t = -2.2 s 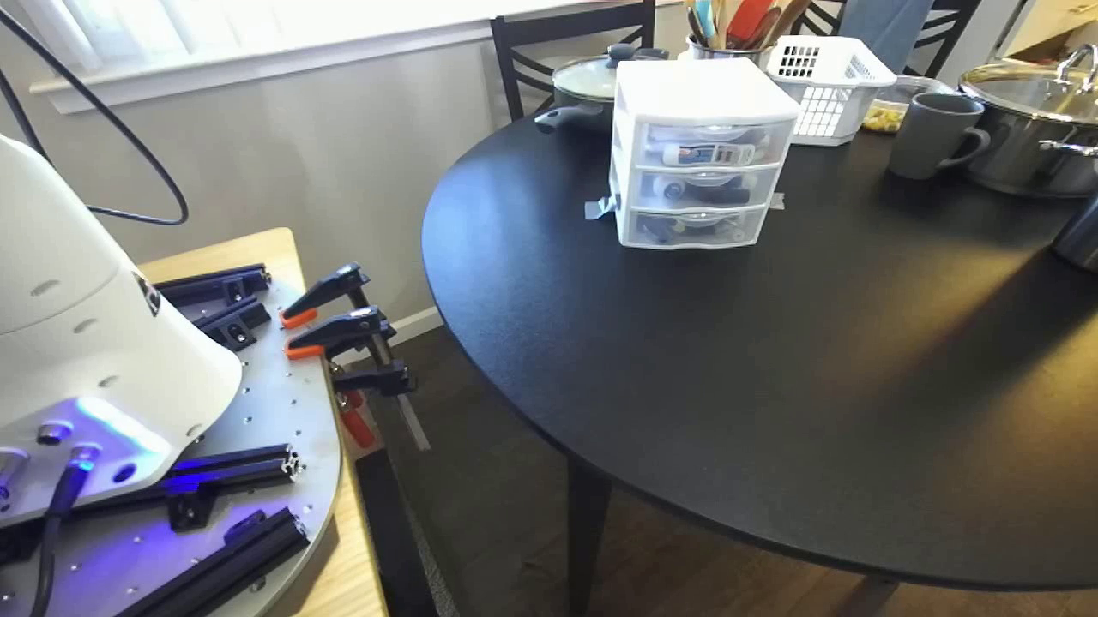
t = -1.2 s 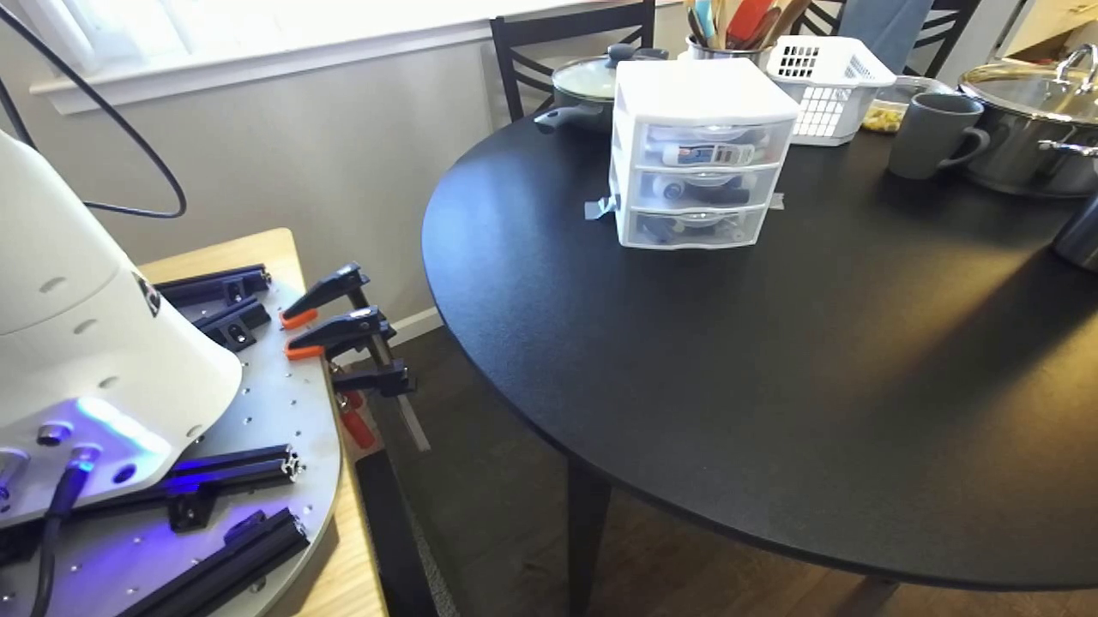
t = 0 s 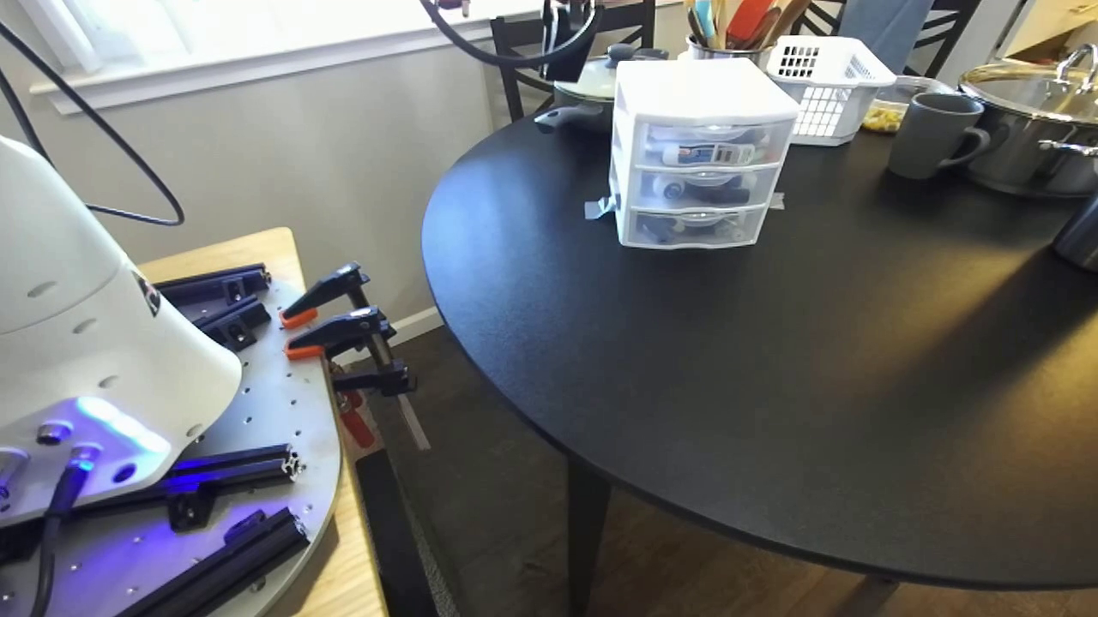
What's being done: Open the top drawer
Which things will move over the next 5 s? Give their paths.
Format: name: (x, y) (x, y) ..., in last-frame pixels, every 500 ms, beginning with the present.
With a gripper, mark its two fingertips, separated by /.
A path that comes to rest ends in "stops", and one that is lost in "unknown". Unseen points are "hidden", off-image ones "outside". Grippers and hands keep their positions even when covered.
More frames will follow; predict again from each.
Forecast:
gripper: (549, 74)/outside (549, 75)/outside (587, 147)/(607, 62) (651, 170)/(668, 84) (710, 194)/(732, 106) (720, 192)/(747, 108) (718, 168)/(736, 106) (723, 142)/(730, 115) (720, 143)/(723, 132) (719, 145)/(722, 134) (734, 170)/(737, 159)

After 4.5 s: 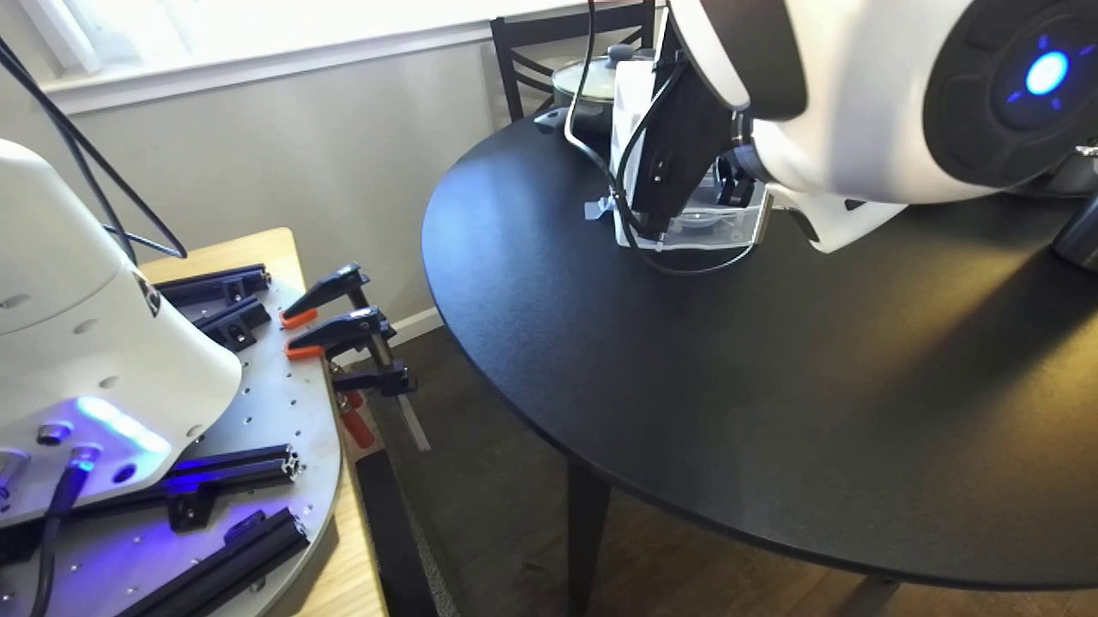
clear plastic drawer: (703, 120) (705, 135) (707, 150) (710, 162) (710, 165) (710, 165) (710, 165) (710, 165) (710, 165) (711, 165) (729, 173)
gripper: (719, 145)/(722, 134) (734, 169)/(737, 157) (739, 182)/(741, 169) (757, 208)/(757, 195) (754, 213)/(753, 201) (767, 207)/(760, 153) (752, 201)/(735, 117) (765, 224)/(739, 142) (772, 243)/(732, 164) (764, 258)/(720, 187) (785, 266)/(730, 200)

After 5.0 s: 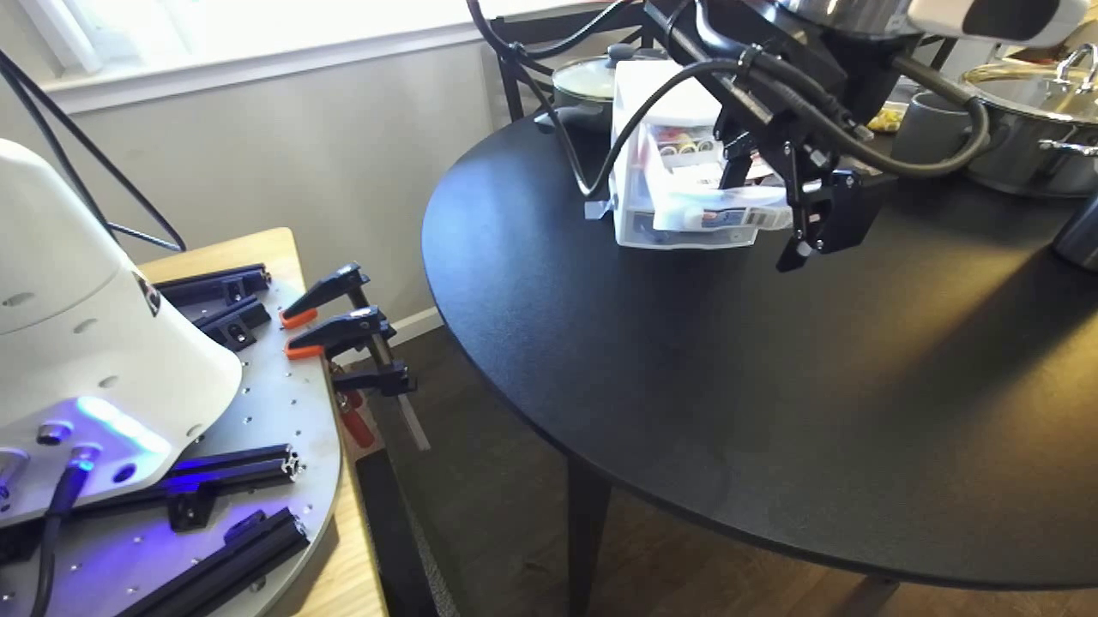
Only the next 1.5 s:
gripper: (785, 266)/(730, 200) (810, 257)/(745, 195) (801, 261)/(737, 199) (850, 216)/(783, 149)

